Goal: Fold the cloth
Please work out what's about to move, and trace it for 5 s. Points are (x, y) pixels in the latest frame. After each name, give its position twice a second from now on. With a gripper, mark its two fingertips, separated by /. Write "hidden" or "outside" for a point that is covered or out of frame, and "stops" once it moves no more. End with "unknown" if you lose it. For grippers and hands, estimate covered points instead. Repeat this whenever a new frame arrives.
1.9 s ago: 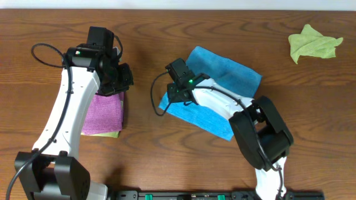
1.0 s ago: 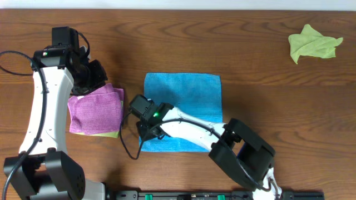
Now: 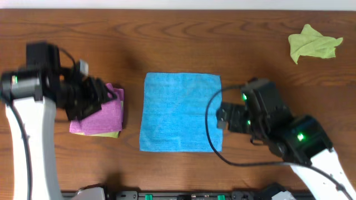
robot's left gripper: (102, 109)/(116, 99) (117, 142)/(128, 130) (121, 146)/(130, 133) (127, 149)/(140, 135) (133, 148)/(144, 134) (141, 148)/(152, 134) (145, 143)/(149, 138) (146, 141)/(146, 141) stops
robot's right gripper: (217, 113)/(248, 118) (215, 134)/(239, 143) (207, 136)/(226, 147) (207, 135)/(224, 148) (207, 138)/(225, 151) (206, 137)/(224, 151) (204, 134)/(221, 147) (208, 137)/(219, 146) (209, 141)/(212, 144) (211, 145)/(211, 145) (214, 146)/(214, 146)

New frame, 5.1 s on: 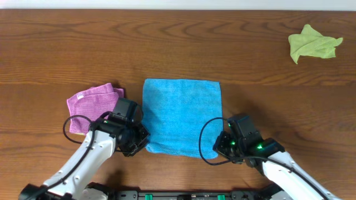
blue cloth: (182, 117) (182, 112) (181, 107) (182, 103) (182, 99) (183, 97) (185, 96) stops
robot's left gripper: (147, 143)/(148, 142) (146, 141)/(147, 141) (145, 122)/(146, 122) (146, 110)/(147, 110) (148, 98)/(149, 98) (151, 93)/(151, 92) (150, 93)/(150, 93) (147, 91)/(148, 90) (135, 95)/(150, 82) (143, 76)/(144, 75) (152, 80)/(152, 80)
robot's right gripper: (215, 147)/(215, 147) (214, 136)/(214, 136) (216, 122)/(216, 122) (214, 114)/(214, 114) (218, 102)/(218, 102) (219, 95)/(219, 95) (217, 92)/(217, 92) (215, 88)/(215, 88) (210, 82)/(232, 90) (219, 81)/(241, 91) (222, 96)/(239, 108)

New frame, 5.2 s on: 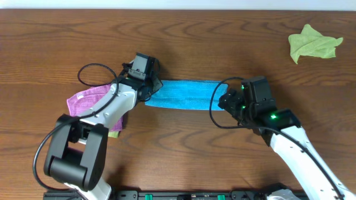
blue cloth: (186, 94) (186, 94) (186, 94) (185, 95) (186, 95) (179, 96) (173, 97) (169, 97) (166, 96) (161, 97) (158, 97)
robot's left gripper: (153, 86)/(153, 85) (157, 93)/(158, 92) (157, 93)/(157, 93) (156, 94)/(156, 94) (156, 94)/(156, 94) (155, 95)/(156, 95) (154, 98)/(154, 97) (147, 88)/(147, 88) (126, 83)/(127, 82) (110, 86)/(110, 86) (109, 87)/(109, 87)
robot's right gripper: (221, 98)/(237, 112) (213, 101)/(228, 115) (209, 97)/(223, 110) (213, 101)/(213, 101) (213, 99)/(213, 99) (196, 99)/(196, 99) (190, 95)/(190, 95) (189, 92)/(189, 92) (175, 87)/(175, 87) (158, 93)/(158, 93) (155, 92)/(155, 92)

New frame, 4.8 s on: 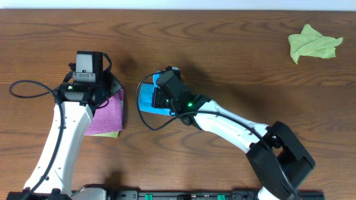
robot's left gripper: (109, 86)/(109, 86) (109, 88)/(109, 87) (105, 89)/(106, 88) (105, 89)/(106, 88) (101, 94)/(117, 82) (110, 101)/(125, 89) (118, 110)/(133, 97) (113, 128)/(125, 114) (133, 124)/(145, 108) (141, 121)/(151, 101) (144, 118)/(154, 98)
robot's right gripper: (156, 94)/(156, 94) (148, 96)/(148, 96) (143, 98)/(146, 98) (126, 100)/(151, 98) (172, 77)/(201, 78) (237, 126)/(267, 128) (249, 139)/(275, 145) (253, 138)/(279, 146) stops

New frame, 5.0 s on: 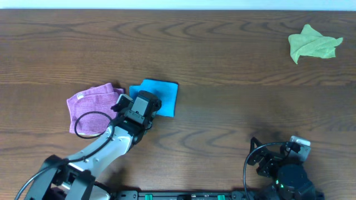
blue cloth: (154, 98) (154, 98) (155, 98) (147, 96) (134, 93) (115, 88) (102, 94) (100, 100) (102, 110) (101, 119) (99, 122)
robot's left gripper: (144, 118)/(154, 98) (147, 112)/(152, 100) (151, 107)/(151, 106) (153, 102)/(153, 102) (132, 92)/(132, 92) (114, 86)/(115, 85) (92, 95)/(92, 94) (92, 100)/(93, 99) (95, 115)/(95, 114) (93, 129)/(94, 128) (86, 135)/(98, 117)

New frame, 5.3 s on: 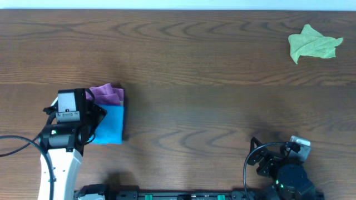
robot's left gripper: (81, 130)/(96, 110) (80, 130)/(95, 111) (79, 116)/(79, 116) (70, 148)/(71, 147) (48, 169)/(77, 147) (63, 150)/(89, 131) (83, 142)/(111, 137) (92, 142)/(120, 145) (84, 145)/(112, 142) stops

